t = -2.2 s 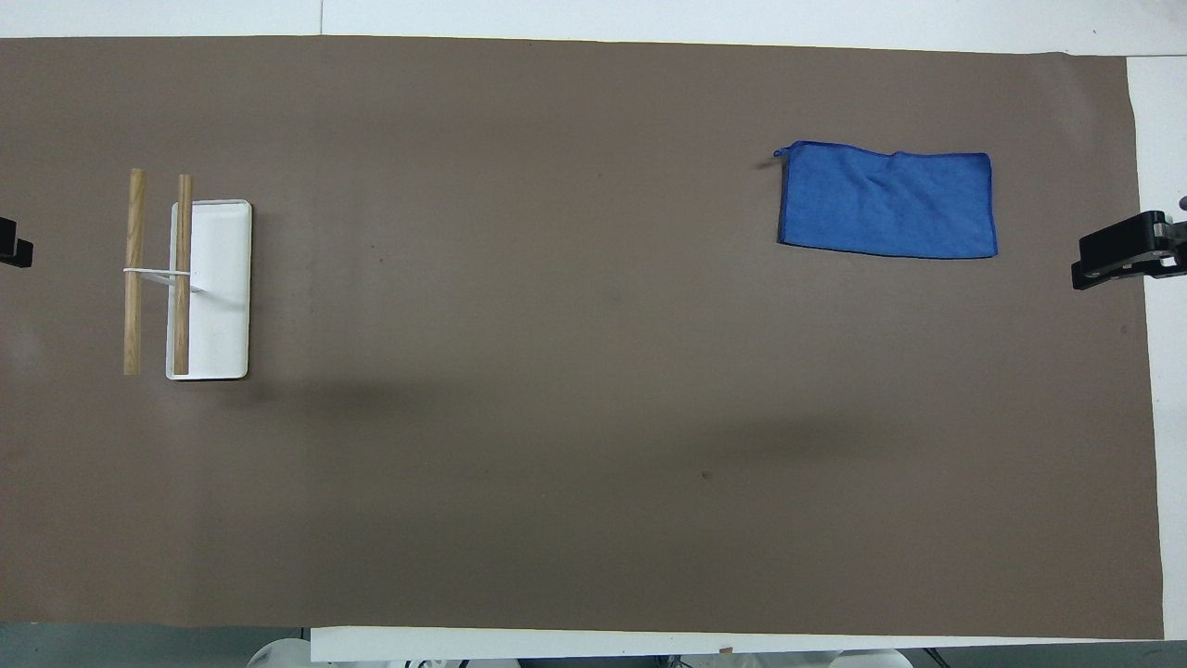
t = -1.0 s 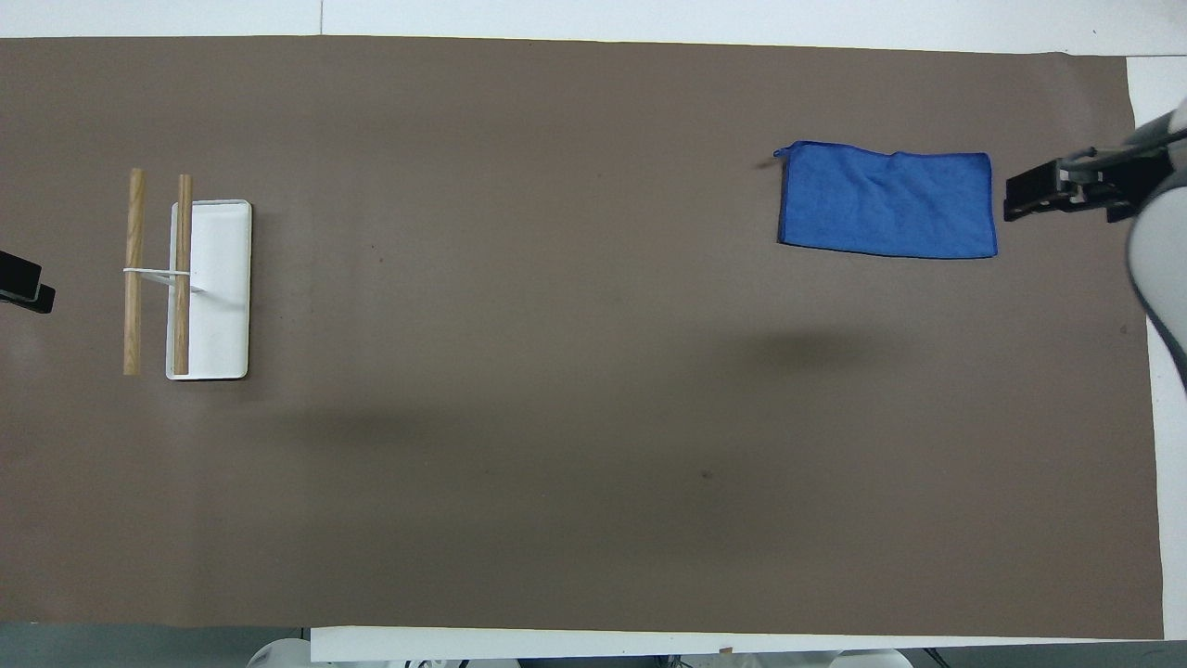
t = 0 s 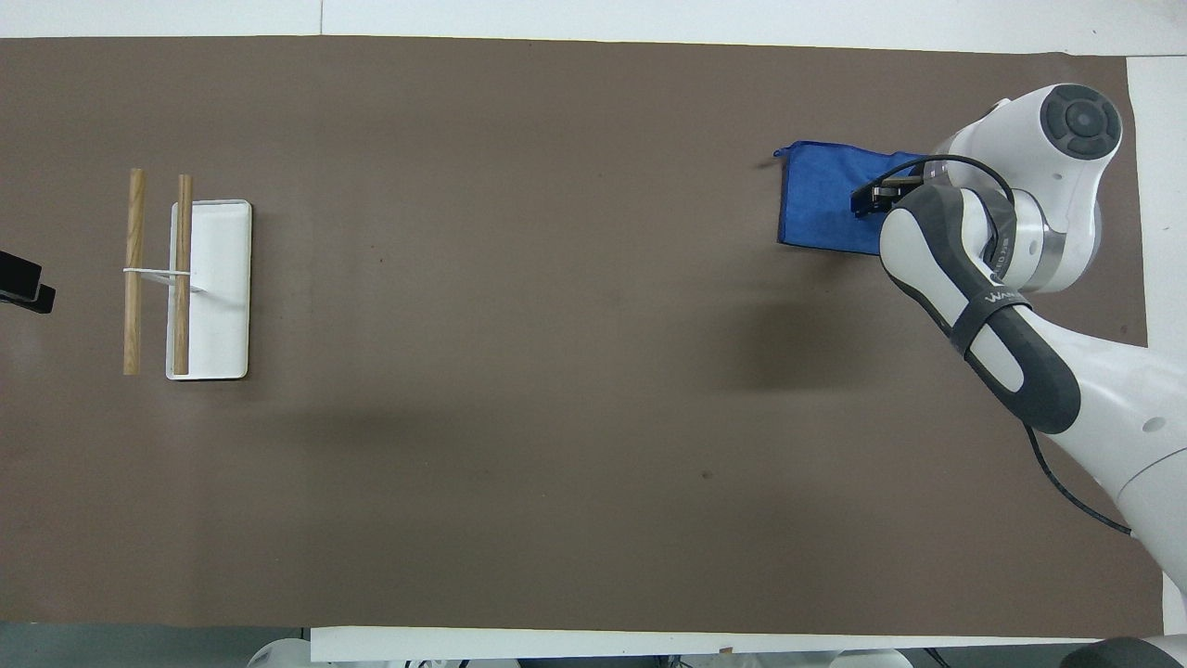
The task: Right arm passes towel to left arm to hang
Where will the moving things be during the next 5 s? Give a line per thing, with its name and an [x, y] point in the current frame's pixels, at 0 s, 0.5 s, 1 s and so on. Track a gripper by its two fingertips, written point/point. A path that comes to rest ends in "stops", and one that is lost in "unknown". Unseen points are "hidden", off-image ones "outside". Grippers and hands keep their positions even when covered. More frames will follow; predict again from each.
blue towel: [887, 202] [886, 204] [869, 203] [816, 207] [670, 243] [567, 271] [504, 277] [481, 293] [481, 296] stops
robot's left gripper: [24, 303]/outside [24, 303]/outside [24, 303]/outside [24, 303]/outside [37, 309]/outside [245, 310]/[149, 348] [269, 301]/[179, 348] [269, 301]/[179, 348] [305, 294]/[227, 358] [329, 291]/[253, 363] [405, 253]/[365, 338]
robot's right gripper: [914, 211]/[856, 210] [901, 214]/[863, 216] [891, 215]/[883, 215] [825, 206]/[818, 204] [673, 231]/[667, 224] [568, 243]/[564, 233] [517, 252]/[513, 241] [492, 272]/[488, 261] [488, 277]/[484, 266] stops

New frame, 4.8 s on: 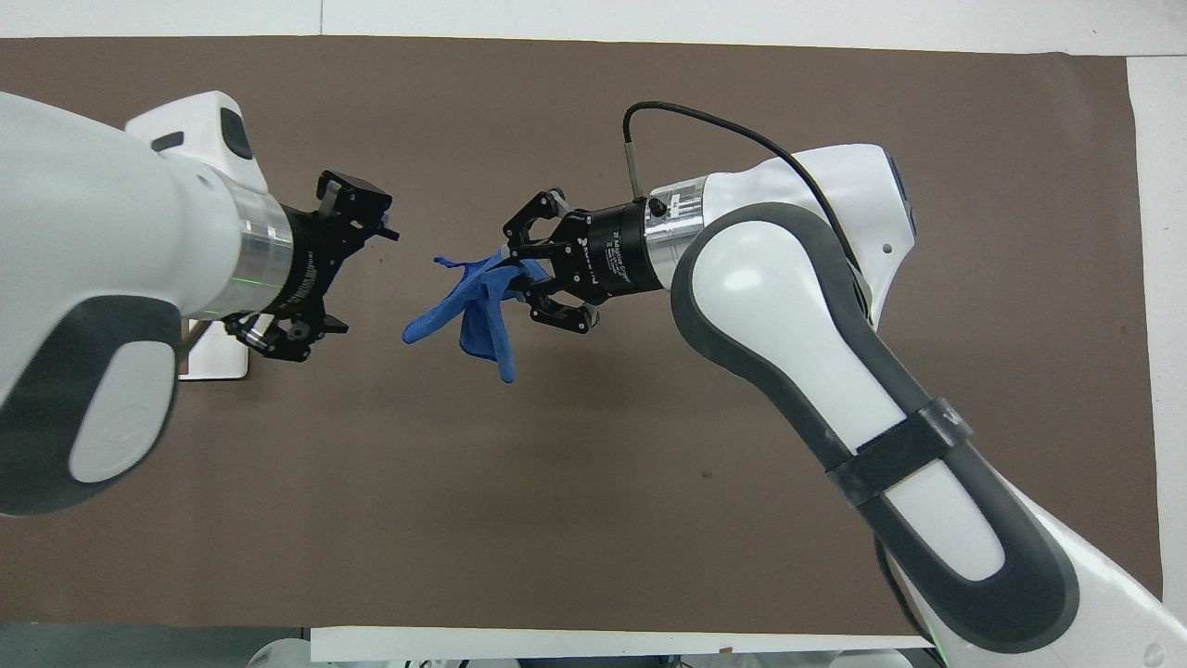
blue towel: [478, 302] [480, 304] [467, 310] [460, 312] [458, 312] [458, 310] [469, 305] [468, 298] [413, 309] [298, 280] [259, 289]
robot's left gripper: [373, 231]/[327, 317] [404, 272]/[369, 351] [405, 270]/[387, 333] [409, 289]/[392, 351] [407, 305]/[397, 343] [392, 305]/[391, 308] [388, 261]/[388, 264] [371, 246]/[370, 248] [320, 244]/[319, 245] [241, 246]/[239, 248] [155, 232]/[154, 233]
robot's right gripper: [488, 284]/[484, 273] [490, 287]/[486, 276] [478, 287]/[475, 277] [469, 295]/[465, 284] [469, 294]/[465, 284] [469, 294]/[465, 284] [475, 303]/[464, 271] [555, 303]/[506, 240] [725, 262]/[657, 231] [1003, 228]/[912, 219] [1162, 246]/[1044, 233]

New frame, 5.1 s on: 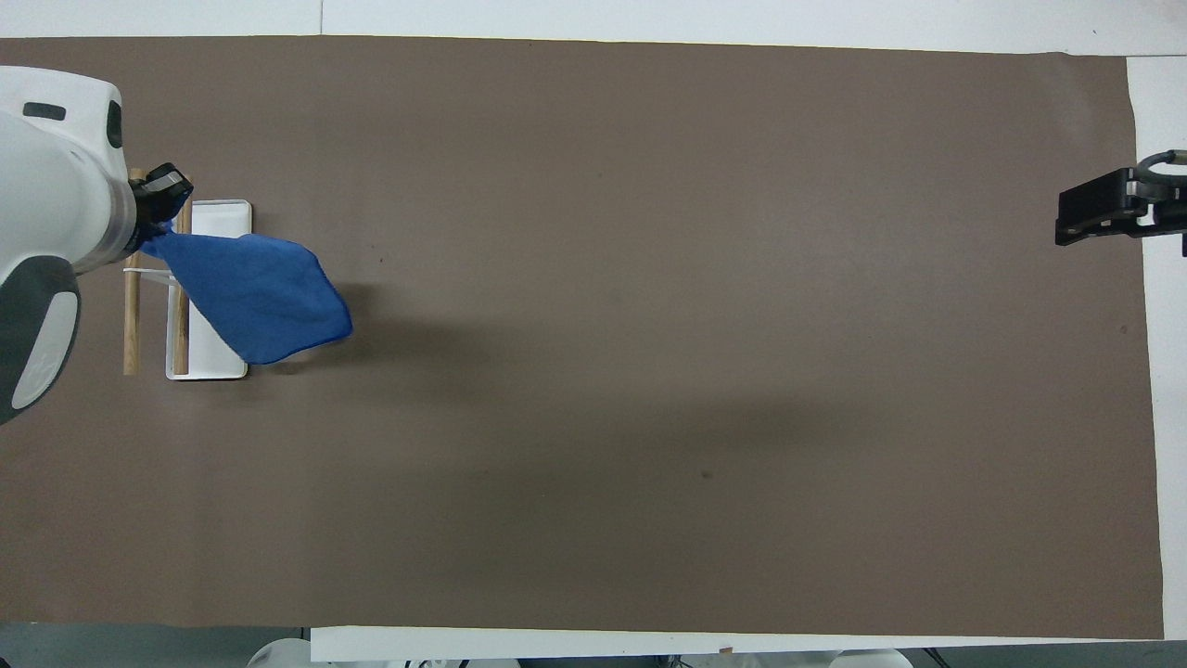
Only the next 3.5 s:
blue towel: [256, 293] [186, 265] [160, 257] [154, 258] [162, 261] [169, 264] [178, 265] [178, 265]
robot's left gripper: [135, 225]/[132, 226] [44, 207]/[41, 209] outside outside [20, 276]/[19, 278] [29, 299]/[10, 311] outside outside
robot's right gripper: outside/[1069, 234] outside/[1122, 260] outside/[1105, 262] outside/[1106, 262] outside/[1099, 265] outside/[1093, 270] stops

